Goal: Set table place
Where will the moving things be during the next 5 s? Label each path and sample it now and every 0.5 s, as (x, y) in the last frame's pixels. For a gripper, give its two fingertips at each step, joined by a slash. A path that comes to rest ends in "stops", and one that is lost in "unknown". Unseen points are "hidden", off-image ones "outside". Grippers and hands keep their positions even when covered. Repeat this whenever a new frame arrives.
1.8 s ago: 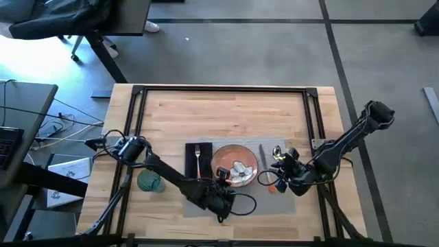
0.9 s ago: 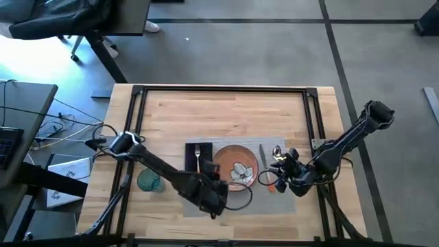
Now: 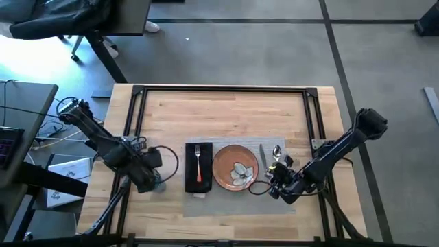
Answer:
teal cup: (151, 181) (151, 181) (165, 183) (203, 145) (231, 126) (239, 123) (240, 123) (237, 123) (228, 122) (218, 123) (220, 124)
left gripper: (151, 168)/(158, 187) (151, 174)/(154, 189) (165, 174)/(160, 190) (205, 137)/(196, 150) (235, 120)/(223, 130) (244, 117)/(232, 127) (245, 117)/(232, 127) (242, 117)/(229, 126) (235, 117)/(219, 124) (227, 118)/(209, 123) (229, 119)/(212, 124)

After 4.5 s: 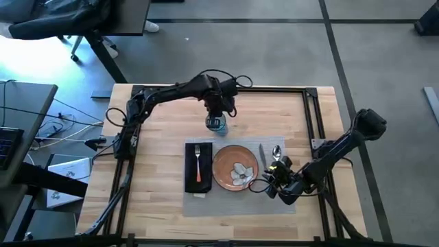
teal cup: (217, 123) (220, 124) (222, 124) (222, 124) (222, 124) (222, 124) (222, 124) (225, 122) (242, 116) (268, 118) (275, 121)
left gripper: (226, 118)/(209, 123) (229, 120)/(212, 124) (232, 118)/(212, 122) (220, 118)/(204, 125) (200, 120)/(192, 131) (184, 122)/(182, 136) stops
right gripper: (266, 181)/(272, 189) (266, 181)/(272, 189) (266, 181)/(272, 189) (259, 165)/(263, 175) (248, 140)/(249, 152) (237, 119)/(237, 133) (225, 116)/(229, 131) (221, 113)/(228, 128) (238, 109)/(245, 124) (262, 111)/(269, 126) (269, 113)/(276, 128)

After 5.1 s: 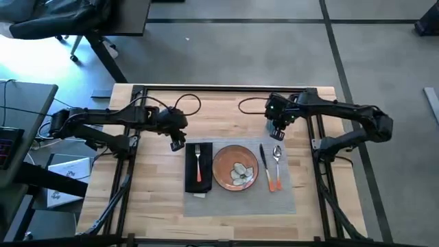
left gripper: (185, 123)/(182, 138) (185, 123)/(182, 138) (185, 128)/(182, 142) (187, 151)/(182, 164) (191, 189)/(185, 199) (189, 205)/(187, 207) (185, 203)/(183, 205) (182, 200)/(180, 202) (184, 195)/(183, 198) (187, 191)/(186, 194) (189, 188)/(187, 191)
right gripper: (270, 114)/(277, 128) (268, 112)/(278, 130) (269, 111)/(277, 132) (266, 133)/(270, 153) (270, 164)/(275, 181) (273, 184)/(276, 188) (273, 190)/(275, 193) (272, 190)/(274, 194) (273, 187)/(275, 191) (273, 184)/(275, 188) (274, 183)/(276, 187)

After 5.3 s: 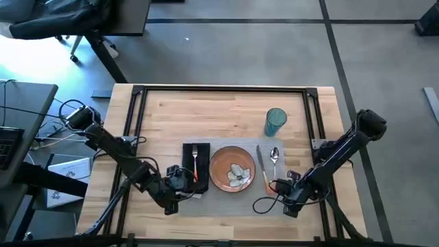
left gripper: (189, 188)/(187, 191) (192, 181)/(190, 186) (187, 147)/(187, 149) (182, 133)/(182, 135) (177, 126)/(177, 128) (175, 128)/(175, 129) (171, 130)/(171, 132) (174, 135)/(174, 137) stops
right gripper: (273, 185)/(275, 189) (261, 178)/(263, 184) (252, 147)/(253, 150) (260, 137)/(261, 139) (271, 132)/(271, 134) (276, 131)/(276, 133) stops

